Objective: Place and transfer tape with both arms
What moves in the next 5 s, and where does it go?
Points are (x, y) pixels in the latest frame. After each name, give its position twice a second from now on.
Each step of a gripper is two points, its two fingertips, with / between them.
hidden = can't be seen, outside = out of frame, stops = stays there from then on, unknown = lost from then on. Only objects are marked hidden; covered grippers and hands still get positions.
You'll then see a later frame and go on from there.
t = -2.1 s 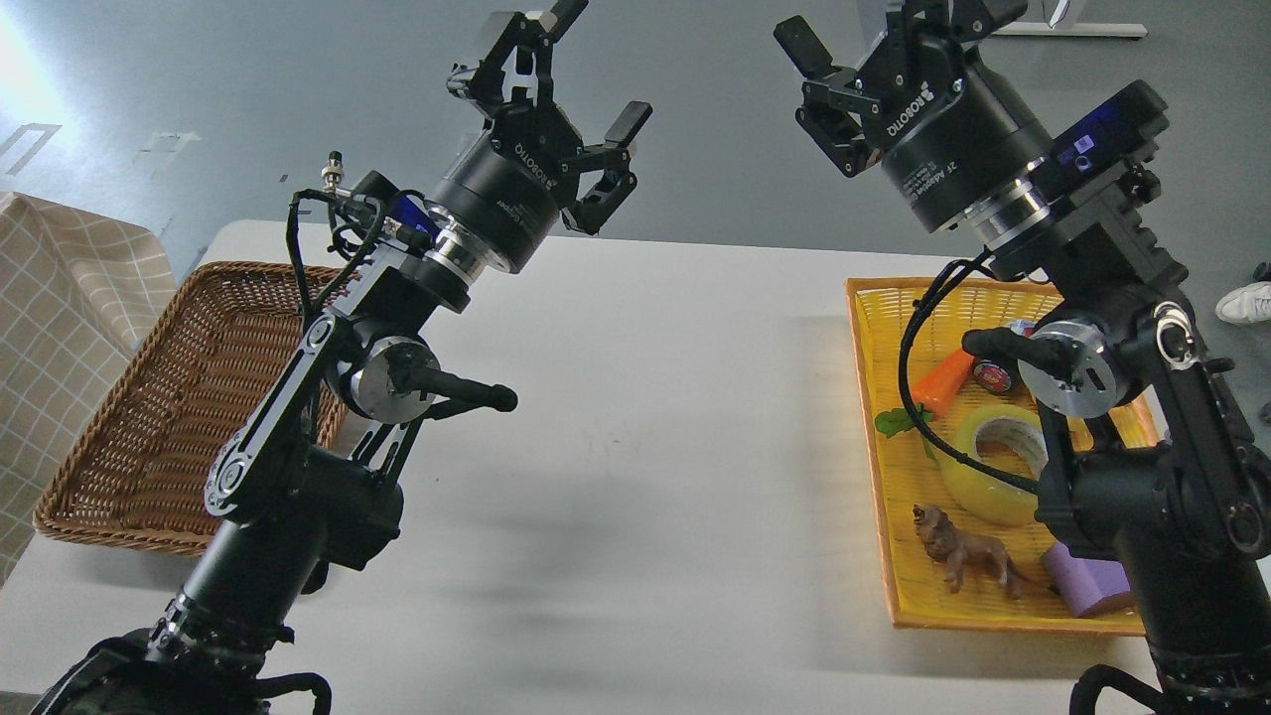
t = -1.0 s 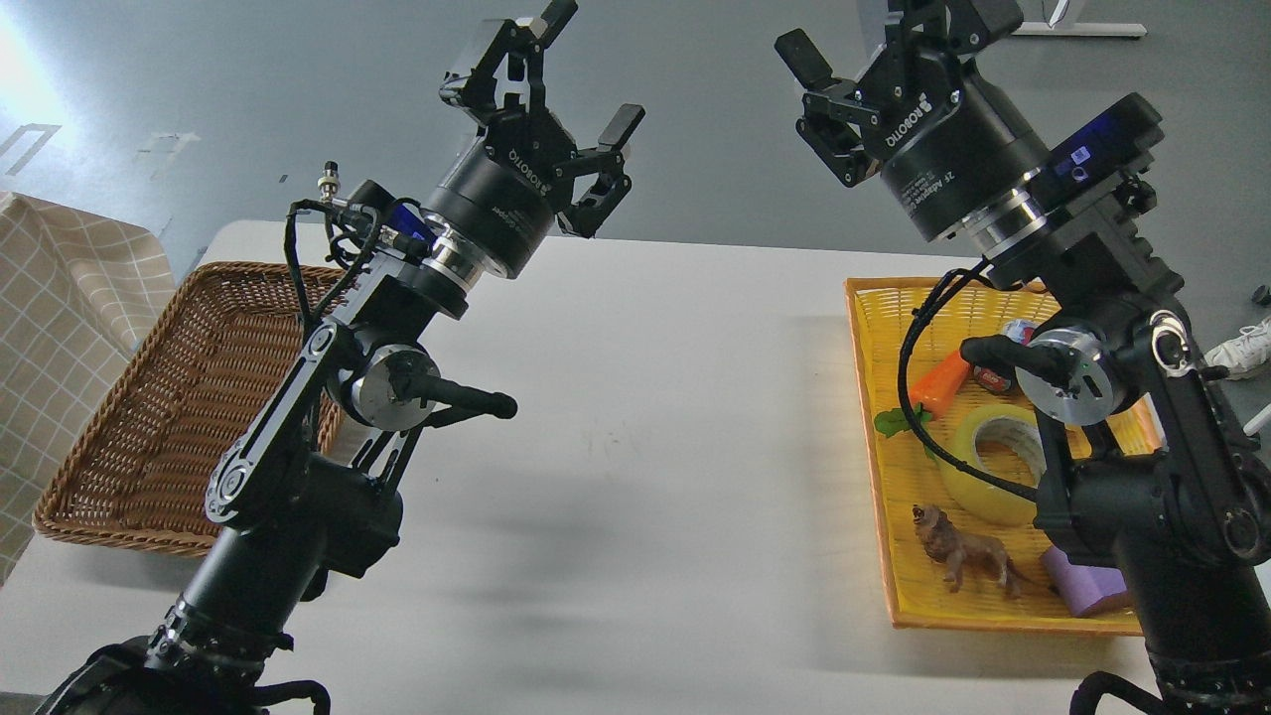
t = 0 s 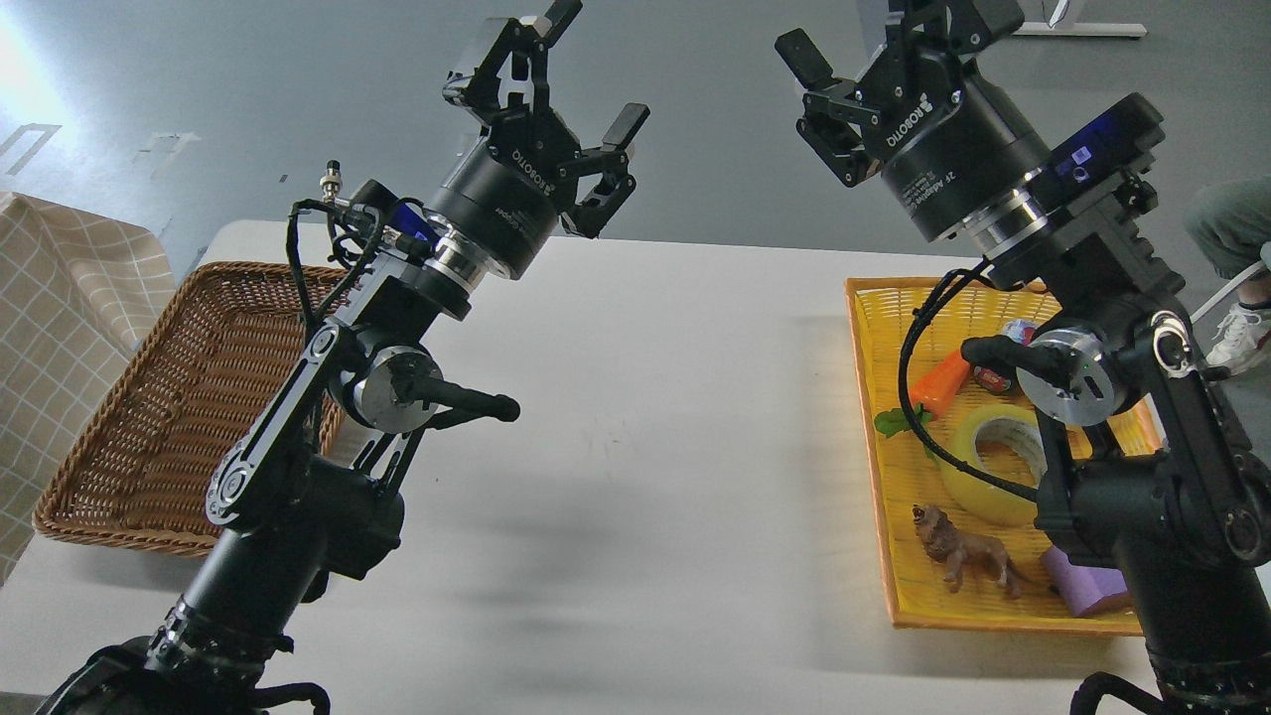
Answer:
robot's left gripper: (569, 3)/(635, 100) (570, 5)/(635, 102) outside/(625, 94) outside/(626, 95) (557, 5)/(624, 101) (559, 8)/(625, 104) (550, 4)/(618, 100) (553, 26)/(619, 119) (547, 24)/(614, 117) (546, 32)/(612, 124) (543, 48)/(608, 137)
robot's right gripper: outside/(789, 27) outside/(789, 31) outside/(787, 44) outside/(803, 42) outside outside (1242, 91)/outside (1120, 226)/(1206, 230) (1105, 328)/(1187, 337) (1042, 425)/(1113, 428) (1028, 436)/(1094, 438)

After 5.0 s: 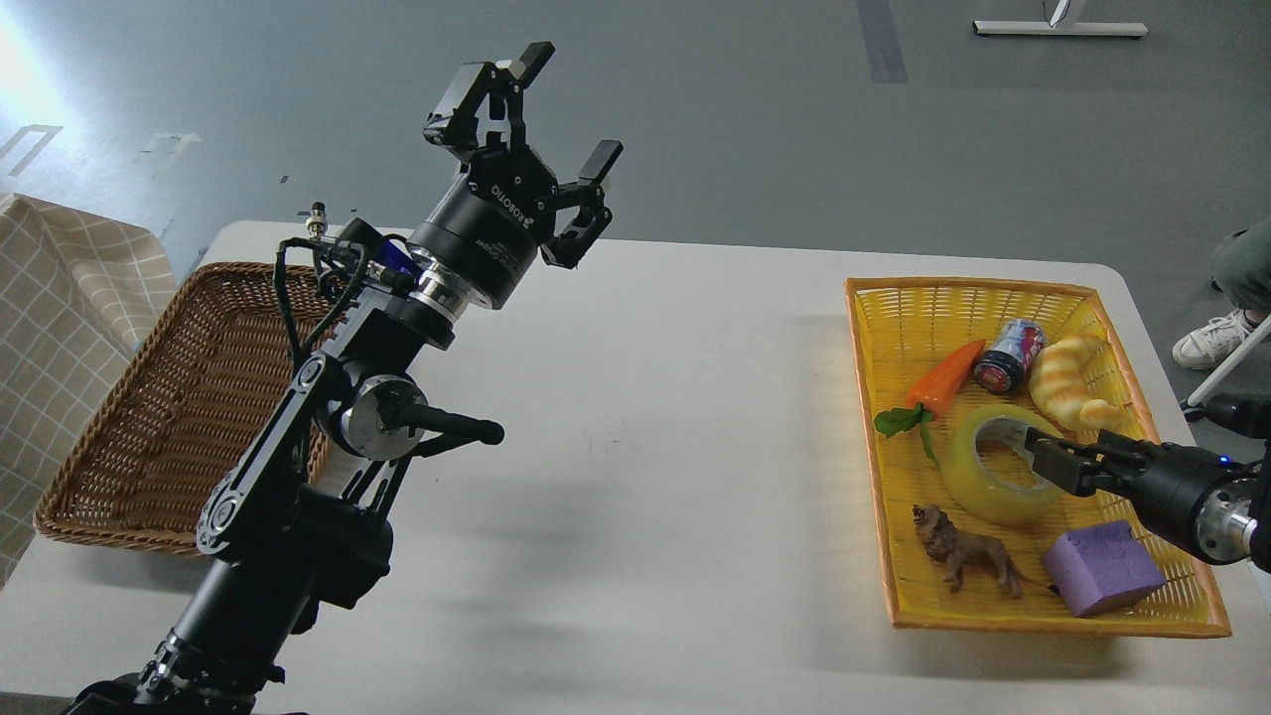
yellow tape roll: (1007, 461) (1007, 461) (1007, 461) (1007, 461) (1007, 461) (1007, 461) (992, 453) (982, 448) (987, 404) (958, 284) (838, 250)
robot's left gripper: (543, 48)/(608, 137) (543, 47)/(608, 137) (543, 48)/(608, 137) (543, 47)/(609, 137) (543, 49)/(608, 138) (543, 49)/(608, 139) (537, 47)/(603, 136) (537, 49)/(603, 138) (536, 51)/(602, 139) (534, 54)/(600, 142) (513, 62)/(582, 147)
robot's right gripper: (1027, 436)/(1093, 438) (1023, 423)/(1089, 425) (1019, 444)/(1084, 445) (1011, 449)/(1084, 446) (1009, 453)/(1082, 452) (1026, 443)/(1053, 443) (1030, 443)/(1040, 443) (1025, 435)/(1034, 435) (1024, 406)/(1033, 406) (1019, 255)/(1028, 255) (864, 228)/(871, 226)

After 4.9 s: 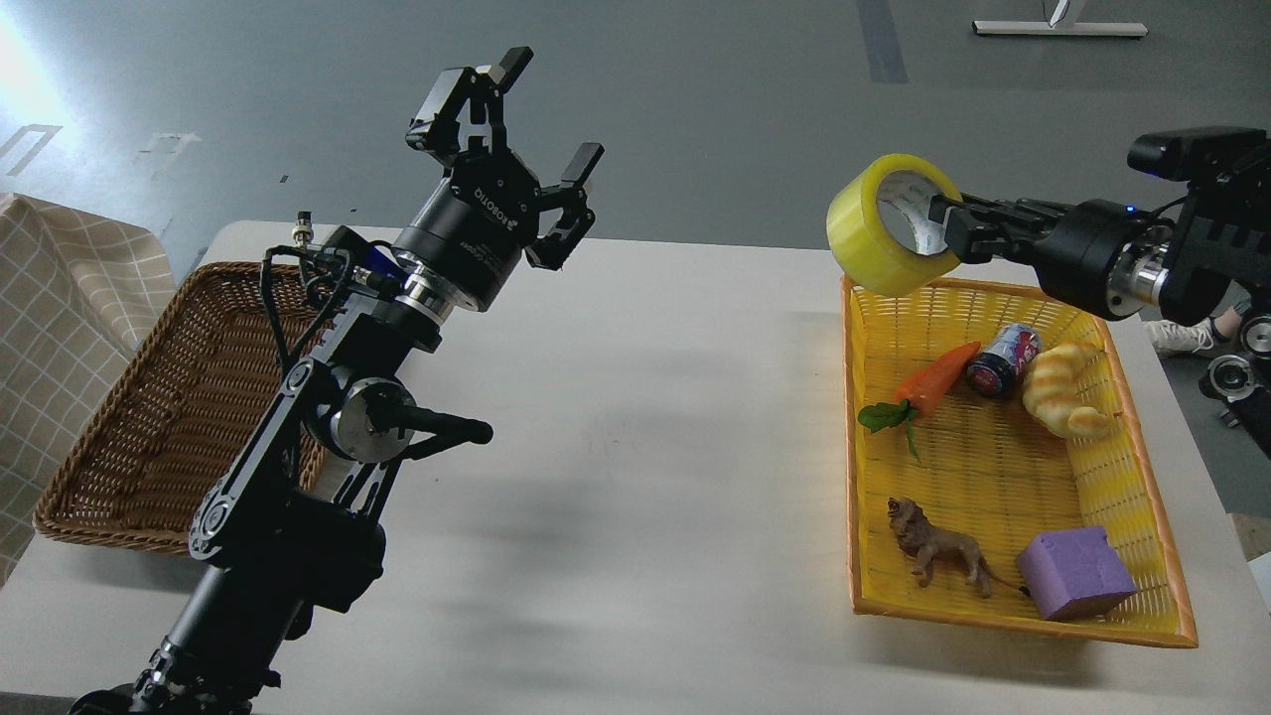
yellow tape roll: (896, 224) (702, 309) (630, 377) (610, 413) (611, 434) (613, 444) stops
robot's left gripper: (518, 55)/(586, 142) (506, 58)/(576, 144) (491, 56)/(563, 141) (487, 62)/(559, 145) (486, 66)/(558, 149) (486, 71)/(557, 153) (482, 71)/(554, 153) (475, 79)/(546, 159) (473, 61)/(547, 144) (428, 11)/(521, 94) (398, 20)/(500, 99)
robot's right gripper: (925, 207)/(932, 206) (734, 284)/(741, 282) (658, 352)/(664, 350) (637, 389)/(644, 387) (636, 409)/(645, 405) (636, 425)/(652, 418) (630, 431)/(658, 420) (614, 370)/(678, 353) (709, 152)/(757, 178) outside/(875, 53) outside/(939, 20)

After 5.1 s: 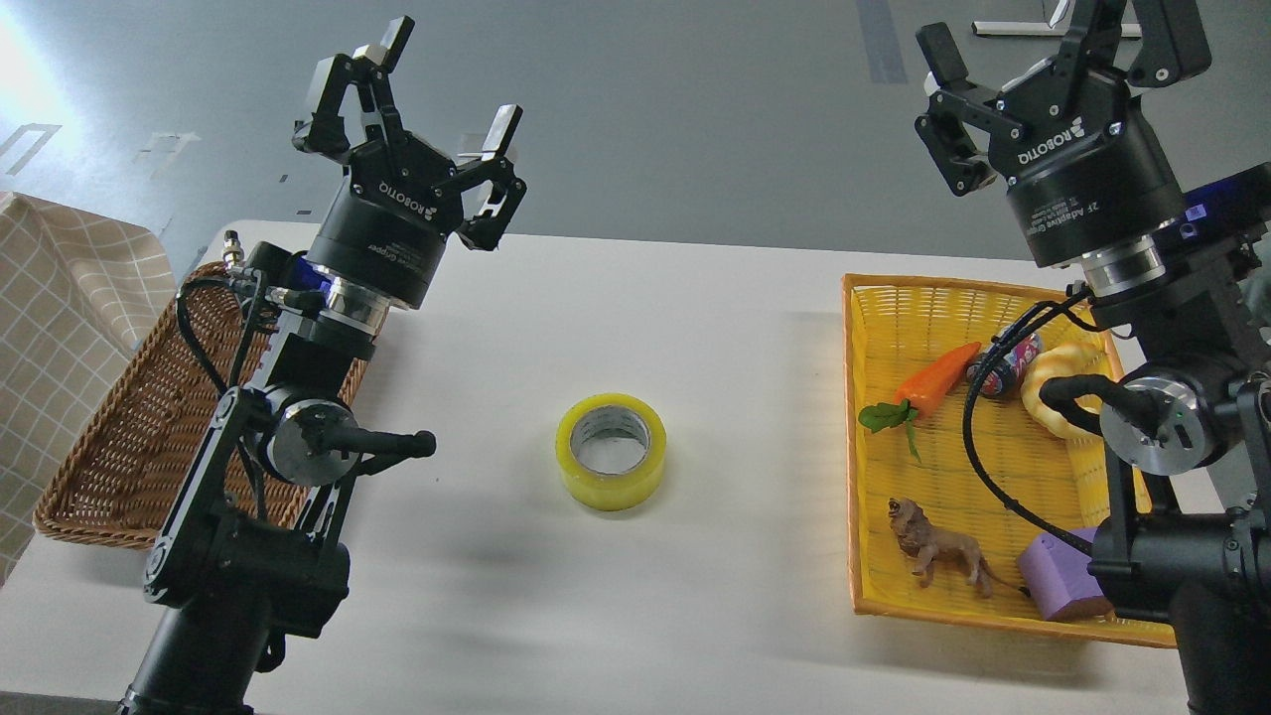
robot's left gripper: (405, 24)/(506, 104) (443, 8)/(536, 96) (527, 74)/(528, 148) (567, 202)/(497, 194) (568, 274)/(500, 265) (552, 352)/(484, 343) (589, 406)/(521, 383) (626, 412)/(560, 378) (623, 408)/(555, 381) (620, 420)/(552, 393) (609, 446)/(545, 418)
robot's right gripper: outside/(937, 18) outside/(930, 17) outside/(922, 5) outside/(927, 5) outside/(920, 7) outside outside/(888, 4) outside/(894, 40) outside/(905, 62) outside/(908, 84) (994, 9)/(919, 106)

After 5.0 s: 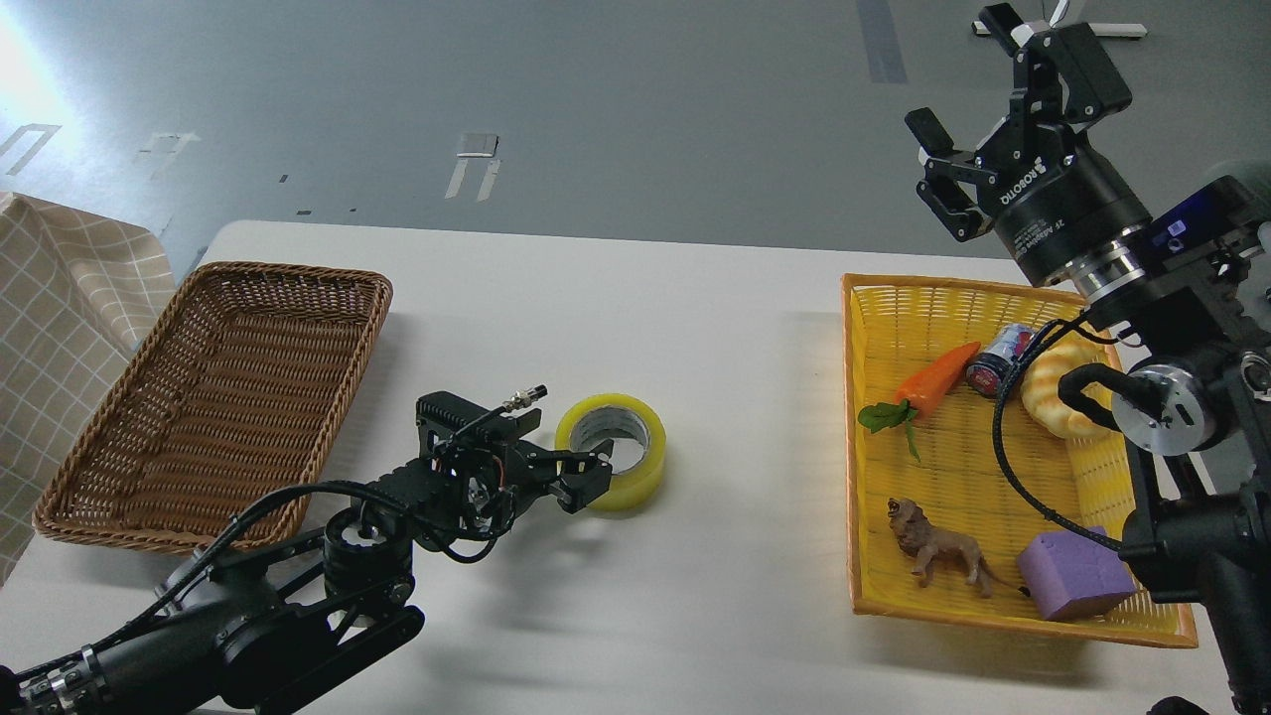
yellow tape roll: (610, 451) (594, 449) (574, 435) (597, 393) (506, 300) (306, 261) (211, 322) (228, 381) (251, 389) stops
robot's left gripper: (610, 447)/(544, 419) (572, 433)/(552, 425) (544, 427)/(543, 427) (572, 379)/(572, 379) (482, 261)/(482, 261) (257, 225)/(257, 225) (154, 300)/(154, 300) (188, 366)/(188, 366) (238, 376)/(165, 355) (209, 363)/(135, 345) (190, 109)/(146, 144)
robot's right gripper: (994, 6)/(919, 104) (993, 30)/(920, 124) (993, 32)/(920, 126) (990, 46)/(920, 138) (966, 58)/(899, 148) (938, 67)/(874, 157) (936, 76)/(873, 165) (930, 105)/(872, 192) (929, 117)/(872, 202) (921, 115)/(864, 201) (917, 111)/(859, 197)

